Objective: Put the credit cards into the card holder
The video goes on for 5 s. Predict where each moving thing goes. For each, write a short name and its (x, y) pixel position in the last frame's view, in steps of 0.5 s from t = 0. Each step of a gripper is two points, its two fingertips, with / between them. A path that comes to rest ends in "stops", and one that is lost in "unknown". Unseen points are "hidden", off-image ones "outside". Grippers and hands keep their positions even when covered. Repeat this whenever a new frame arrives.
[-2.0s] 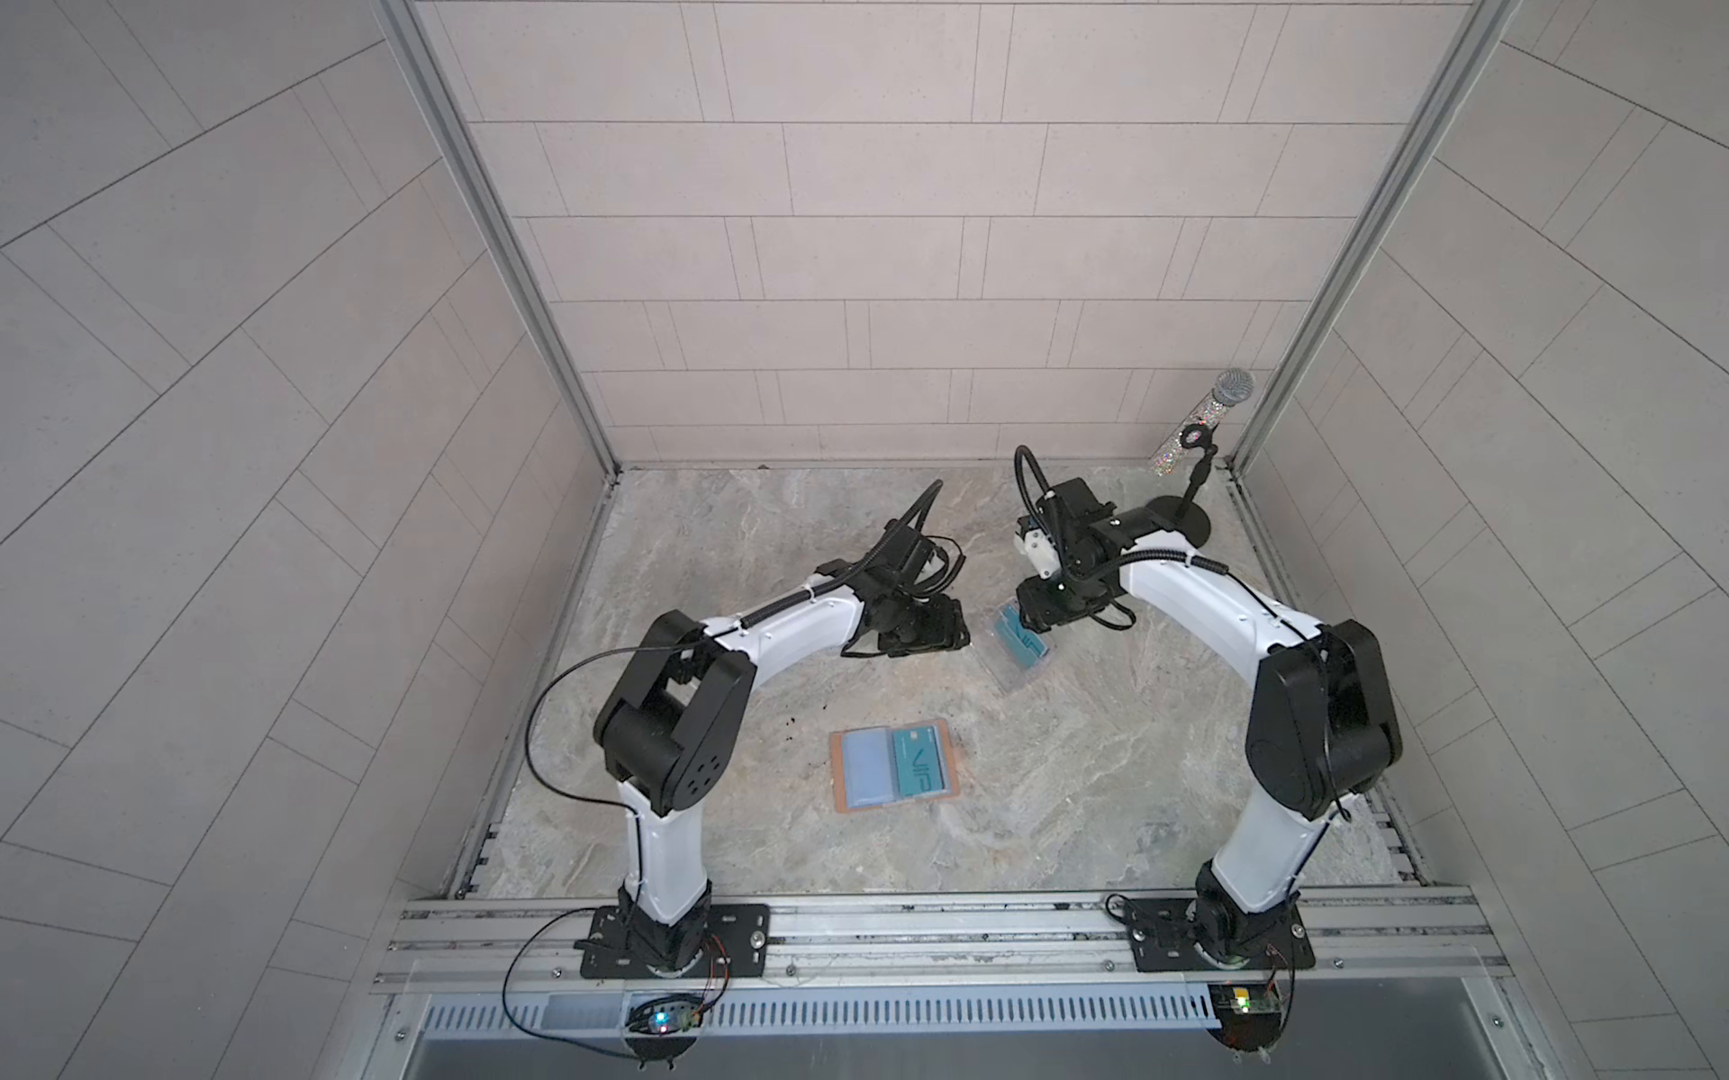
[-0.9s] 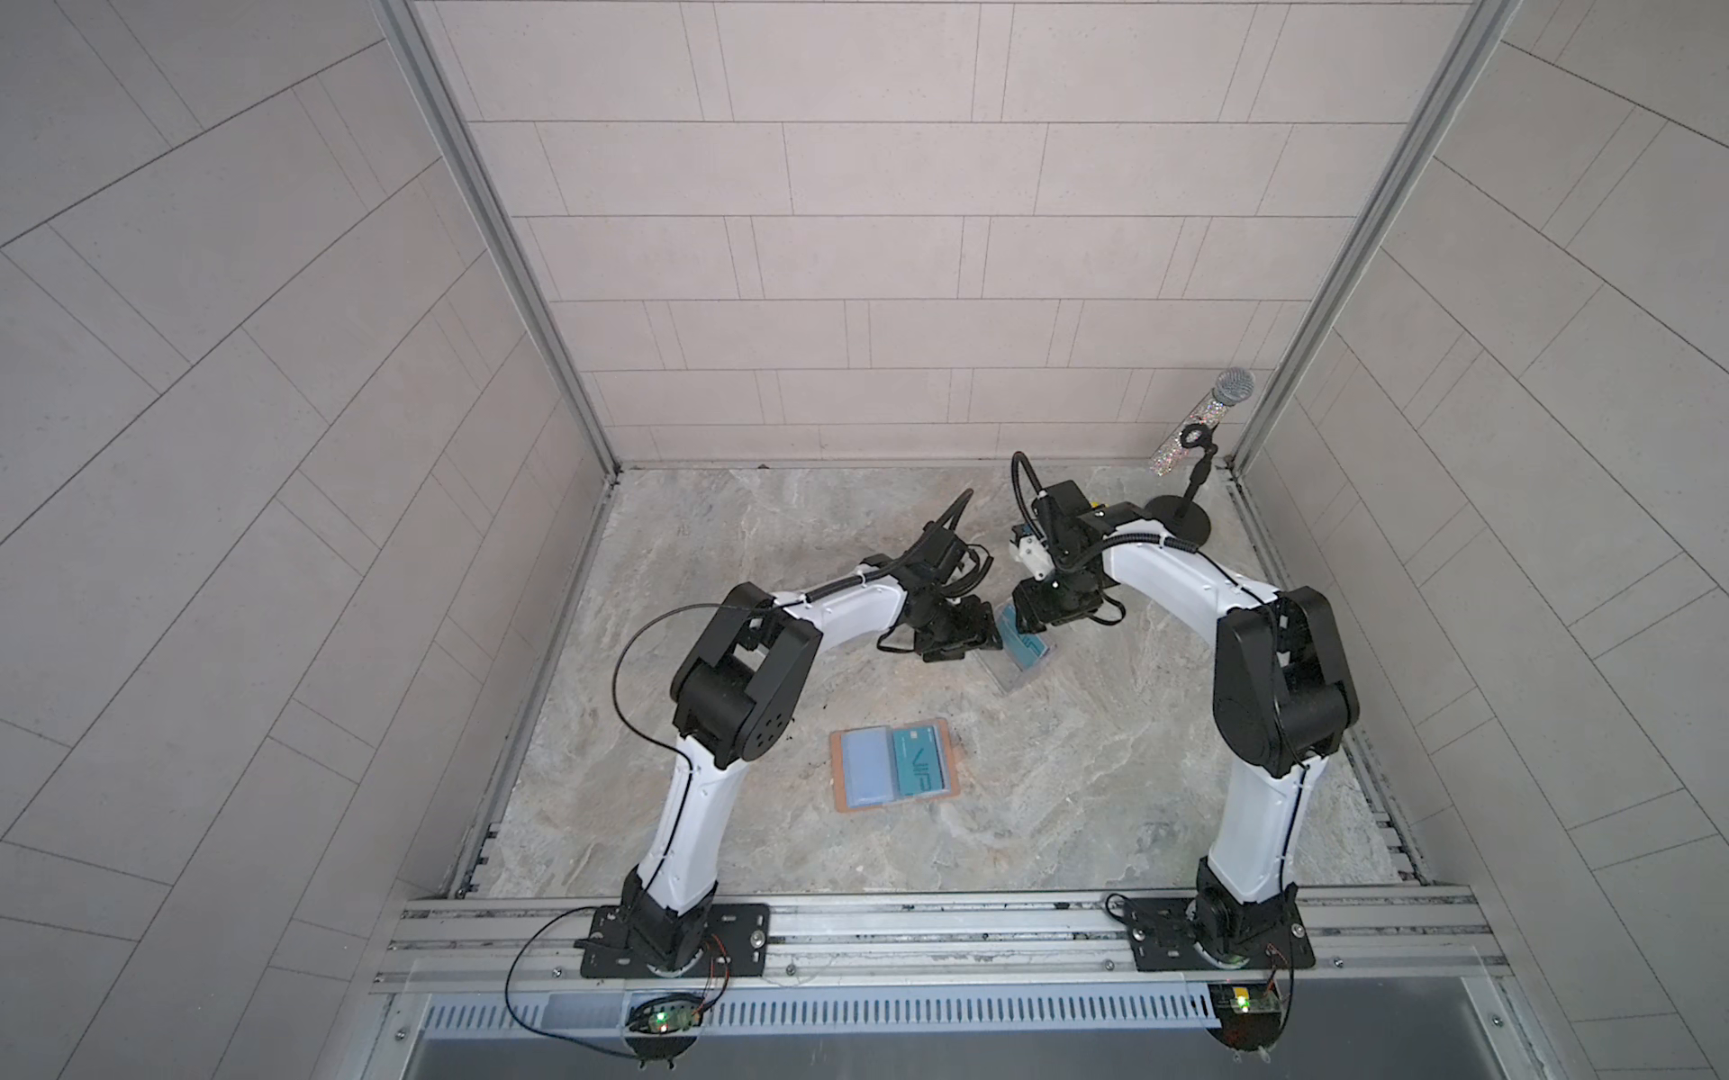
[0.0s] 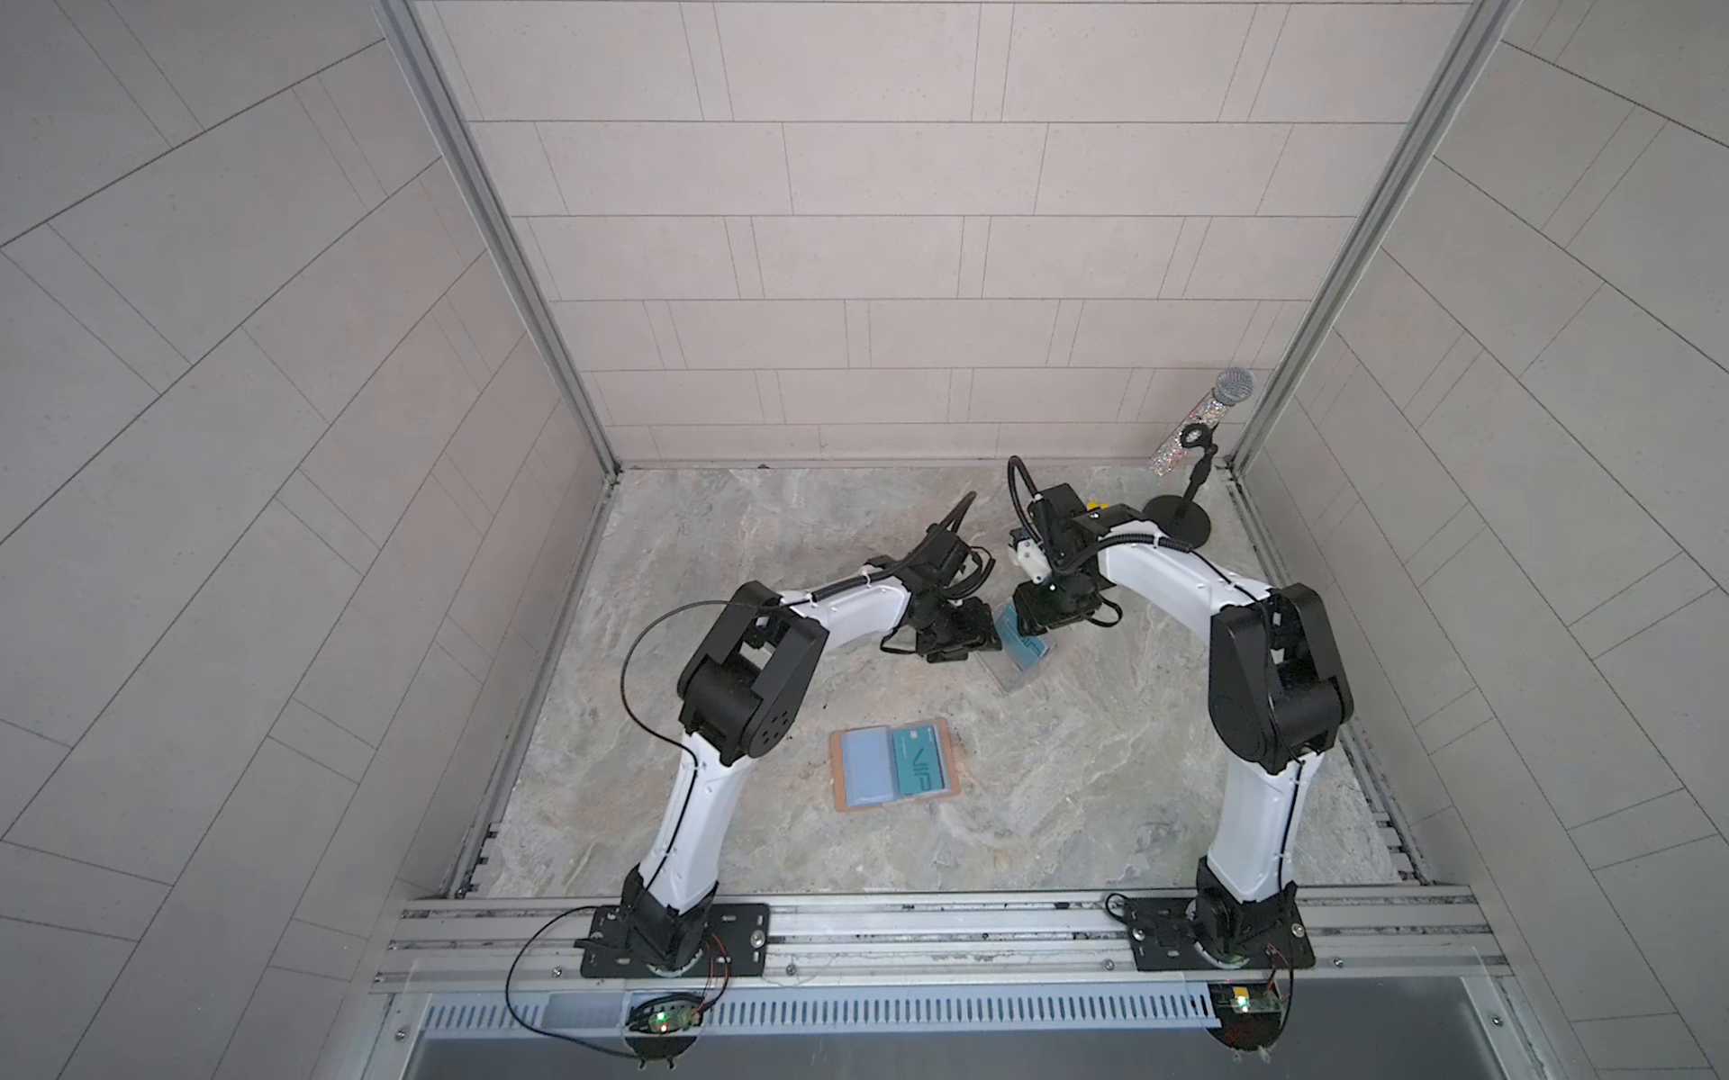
teal credit card: (1021, 634) (1021, 634) (1027, 632) (1029, 630) (1037, 614) (1026, 622) (983, 673) (940, 716) (915, 737) (910, 748) (910, 751)
left gripper: (1002, 645)/(997, 632) (1002, 645)/(997, 632) (1002, 645)/(997, 632) (1002, 645)/(997, 632) (1001, 636)/(995, 623) (974, 654)/(970, 640) (910, 715)/(908, 702) (858, 767)/(858, 753) stops
right gripper: (1019, 626)/(1035, 634) (1021, 629)/(1032, 634) (1027, 626)/(1035, 632) (1029, 622)/(1037, 627) (1039, 607)/(1047, 614) (1028, 617)/(1036, 625) (985, 667)/(992, 675) (944, 711)/(949, 719) (920, 734)/(925, 742) (913, 745)/(918, 754) (913, 747)/(918, 755)

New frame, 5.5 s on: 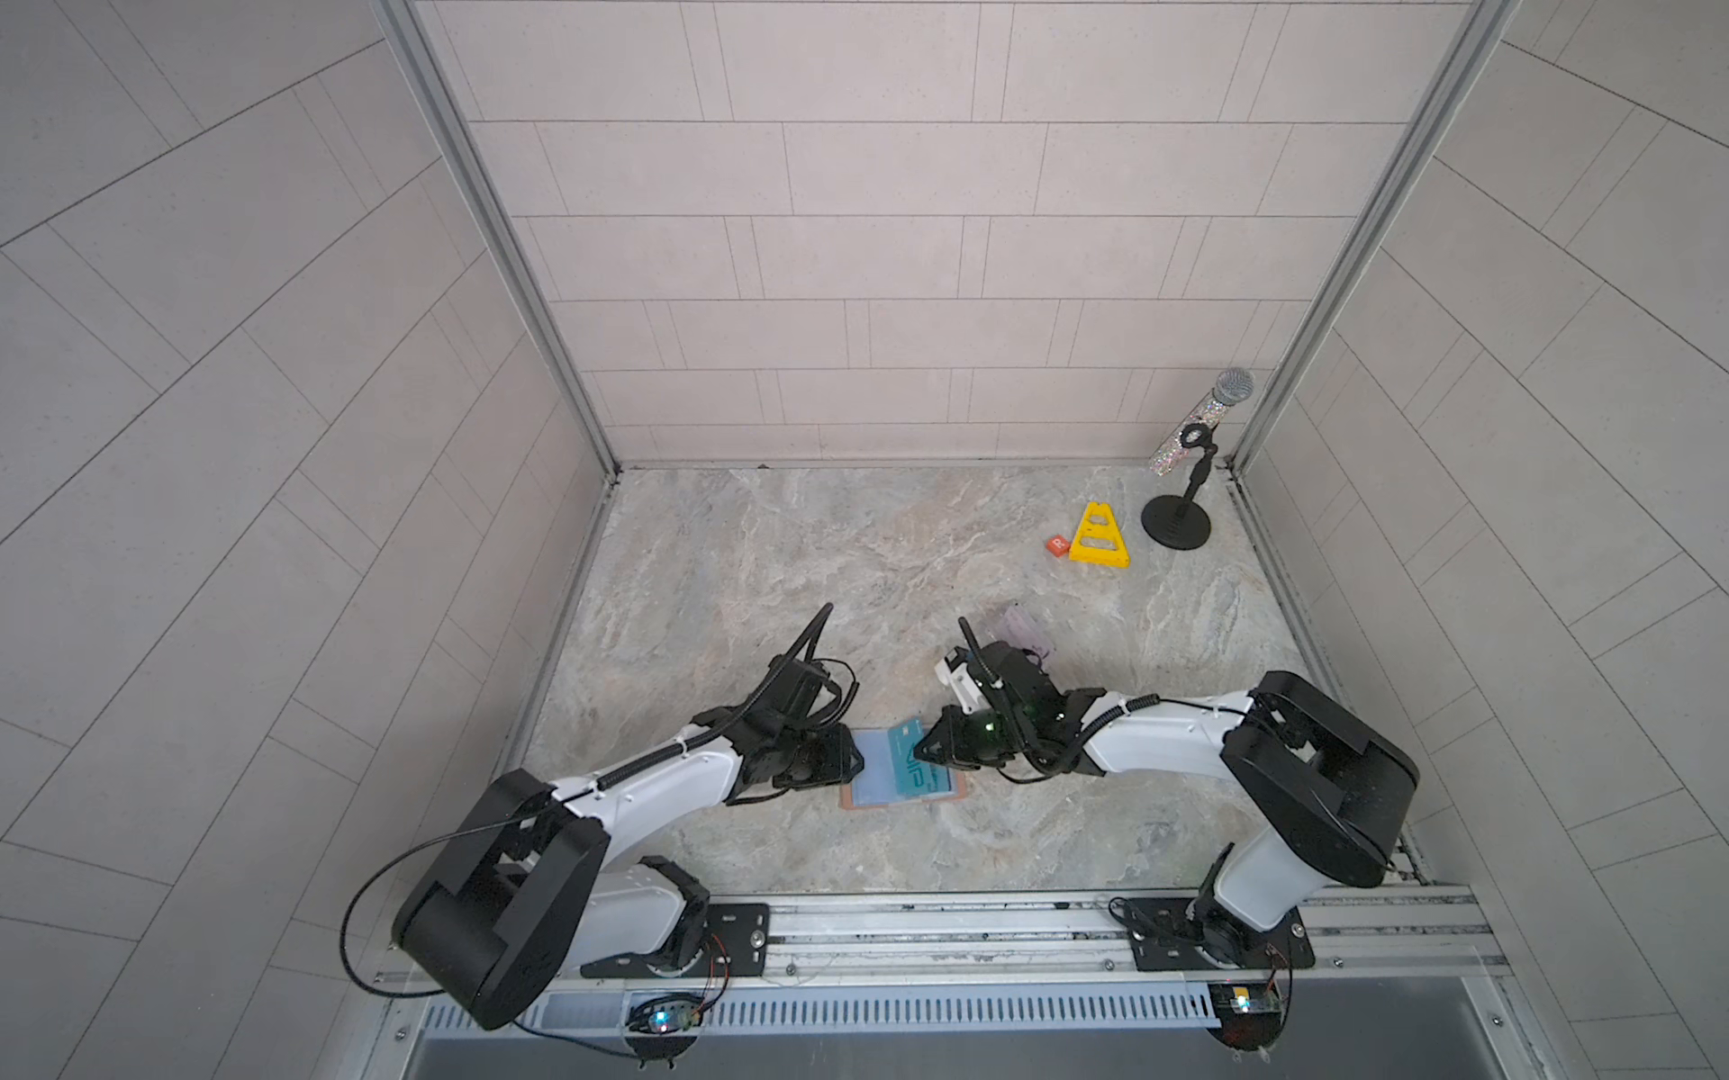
right gripper: (913, 748)/(918, 756) (917, 748)/(922, 756) (910, 752)/(918, 760) (906, 754)/(913, 762) (903, 756)/(909, 764) (911, 754)/(916, 762) (928, 762)/(934, 779) (921, 764)/(929, 781) (910, 762)/(918, 778) (914, 766)/(924, 781) (915, 784)/(926, 799)

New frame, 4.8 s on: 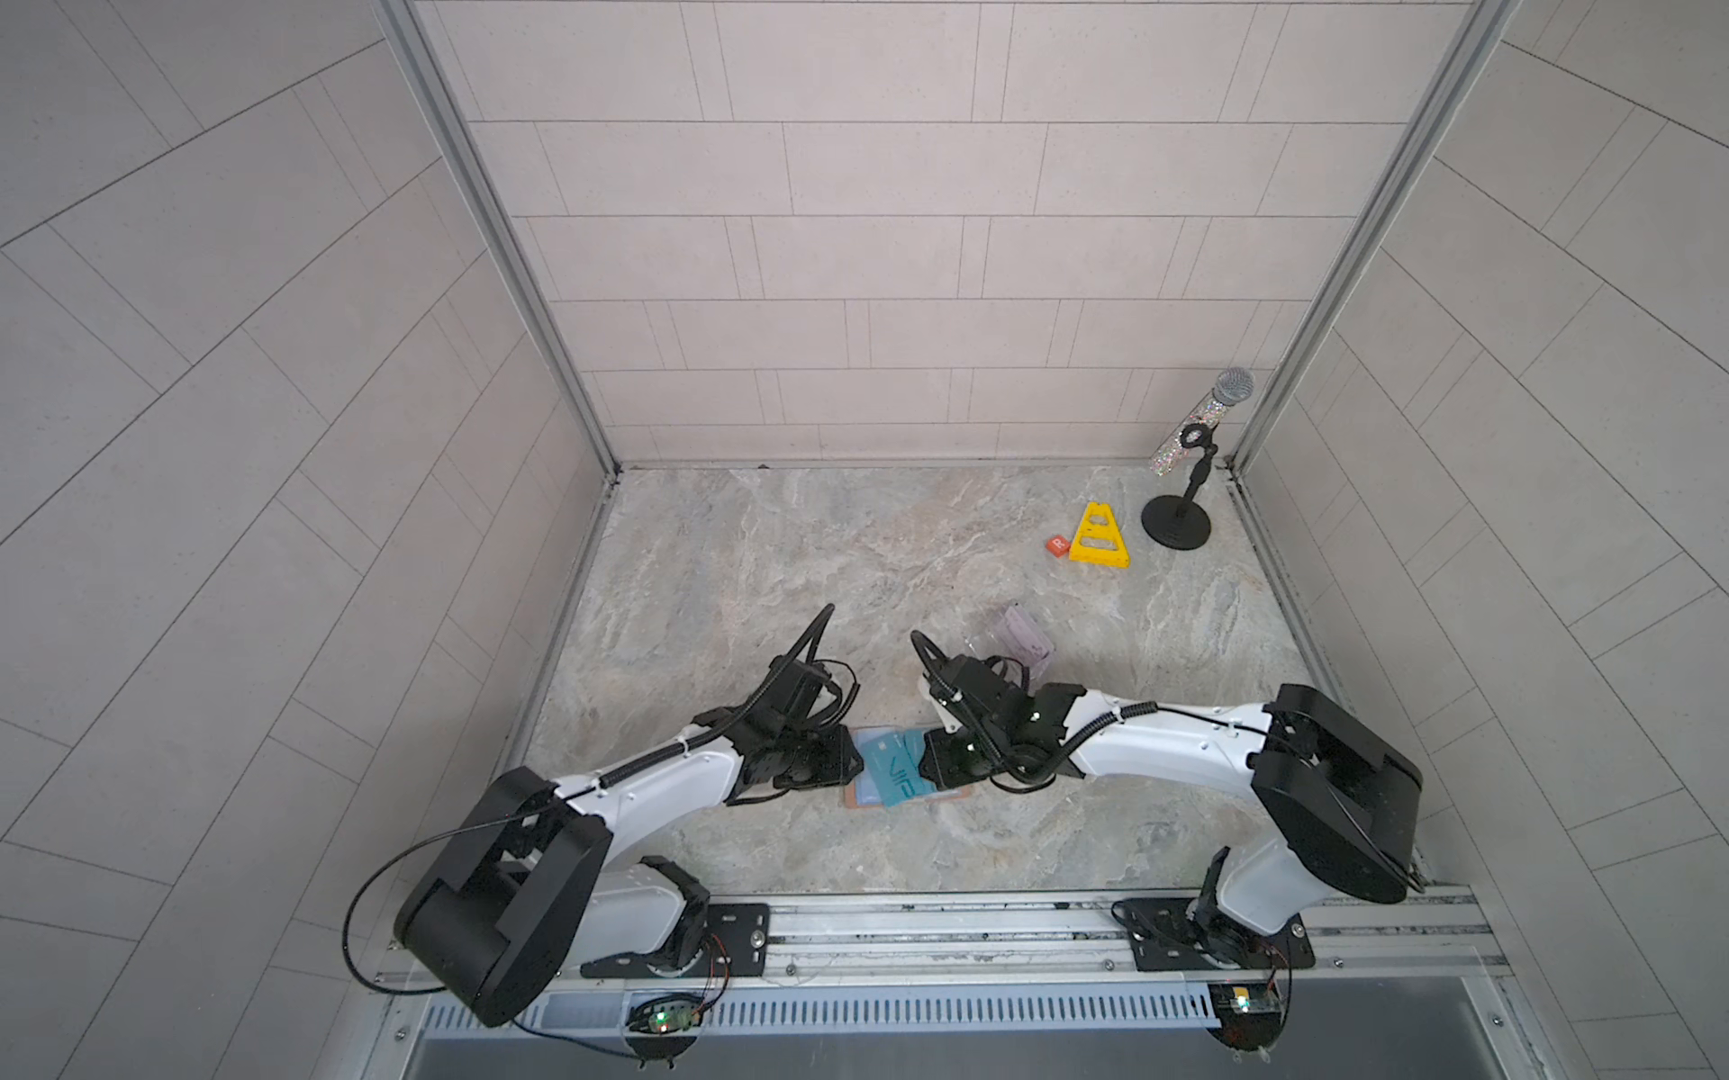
right gripper: (918, 769)/(929, 783) (910, 802)/(920, 818) (894, 804)/(905, 820) (881, 802)/(891, 815) (881, 800)/(891, 814) (881, 799)/(892, 812) (883, 797)/(894, 811) (906, 767)/(919, 787) (921, 753)/(935, 779) (917, 759)/(929, 785) (911, 763)/(922, 788)

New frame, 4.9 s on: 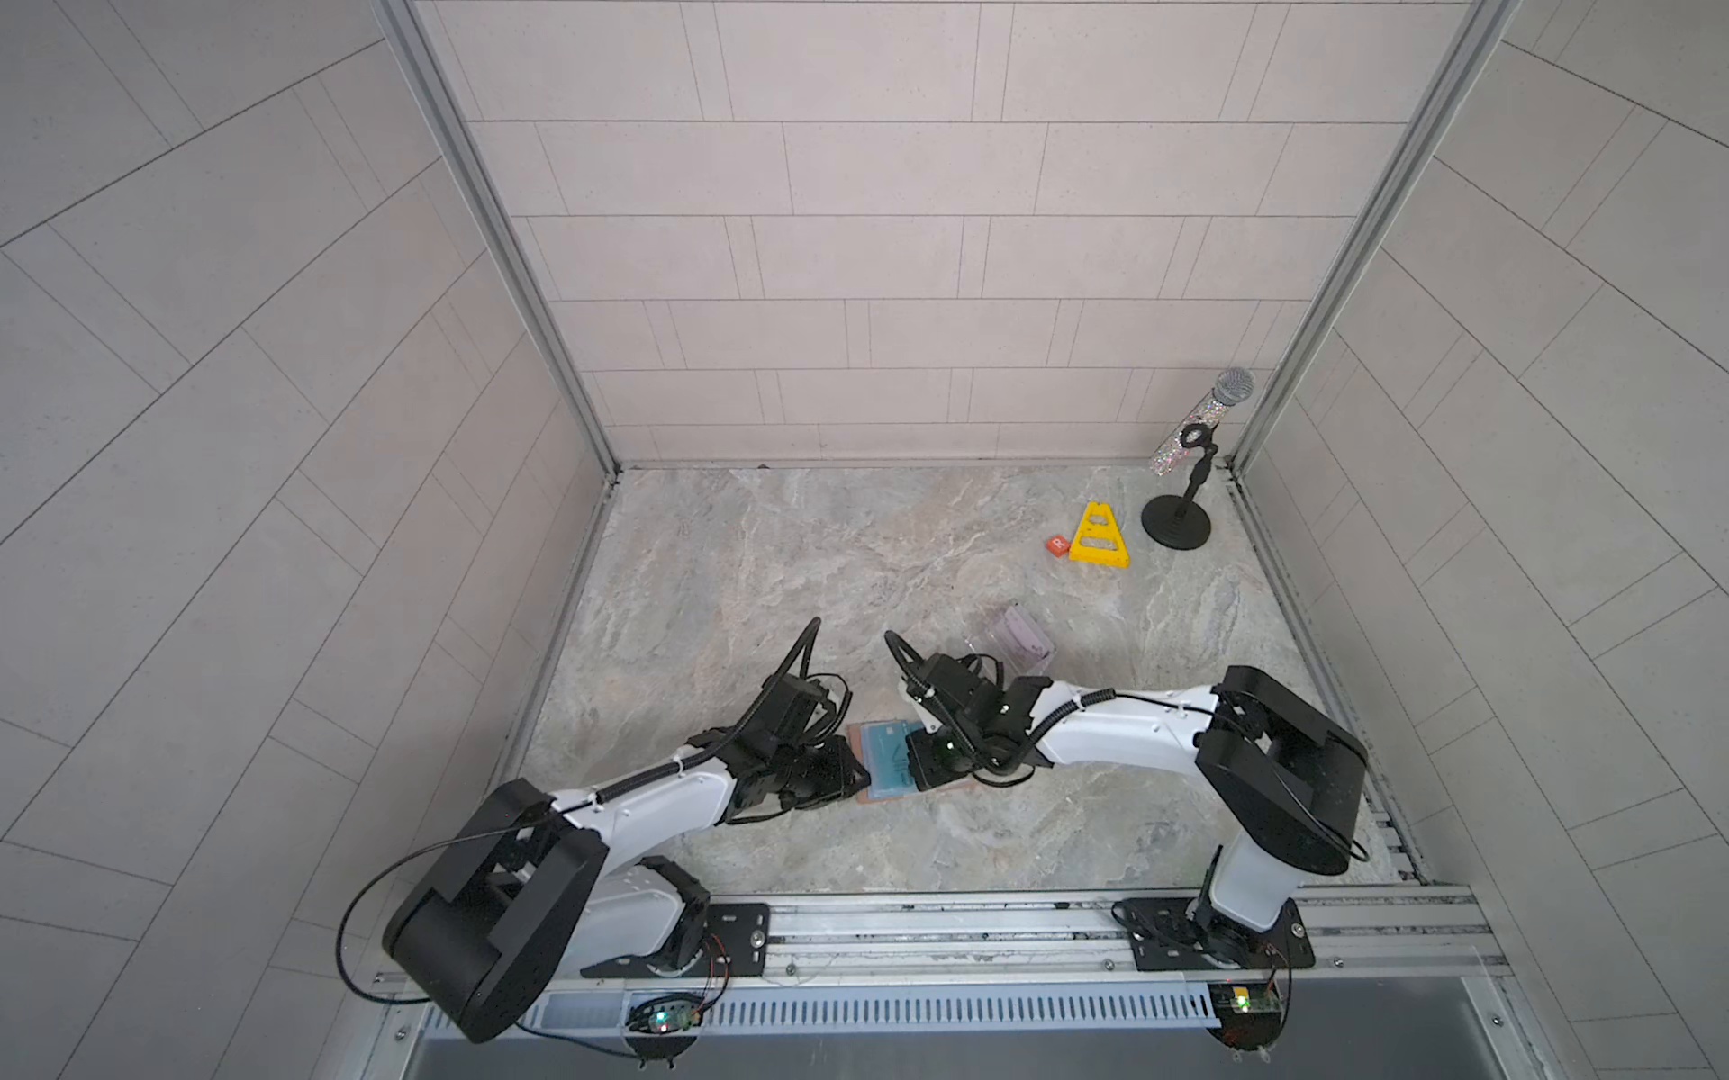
right gripper: (910, 764)/(921, 788) (913, 762)/(923, 786) (911, 764)/(922, 788) (914, 759)/(926, 784) (932, 735)/(952, 763) (958, 717)/(981, 746) (962, 726)/(980, 750) stops

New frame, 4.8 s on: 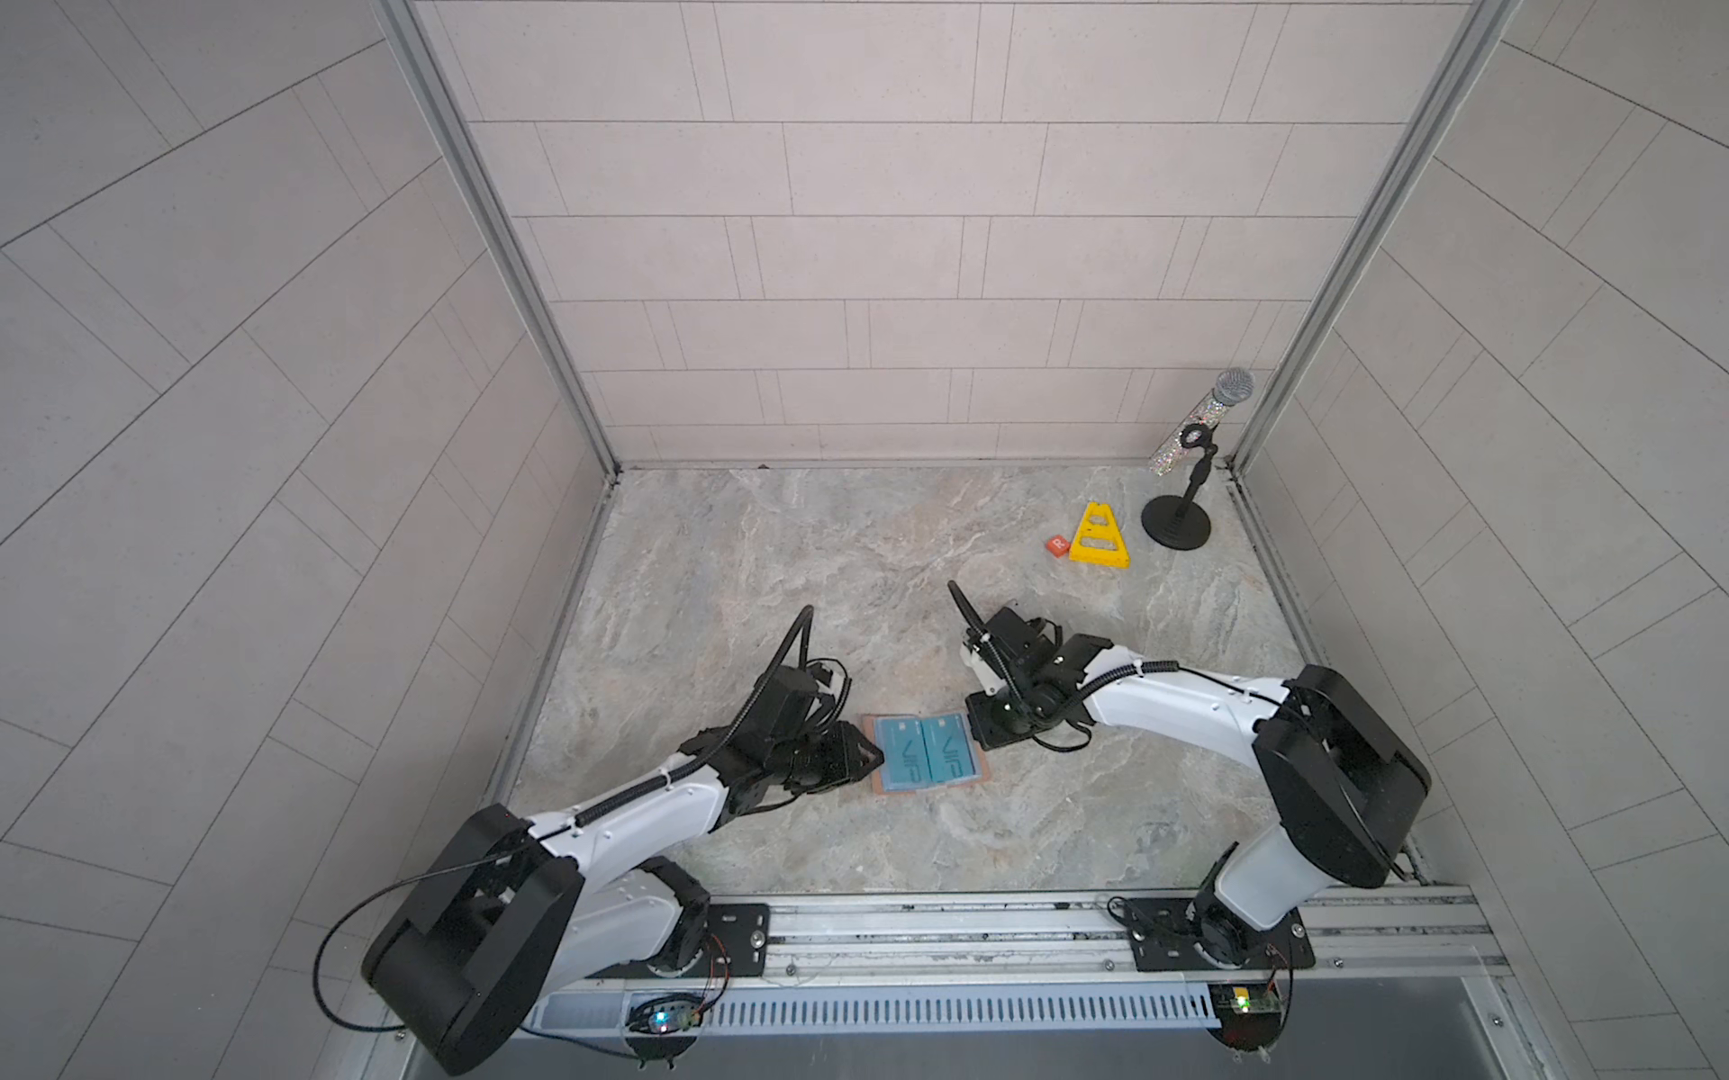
tan card holder with clear sleeves: (927, 751) (933, 747) (942, 745) (952, 744) stops
left gripper: (881, 764)/(881, 753) (891, 757)/(891, 747) (908, 752)/(908, 741) (934, 749)/(934, 738) (961, 746)/(961, 735) (973, 751)/(970, 740) (973, 756)/(970, 746) (973, 758)/(972, 747) (966, 760)/(965, 748) stops

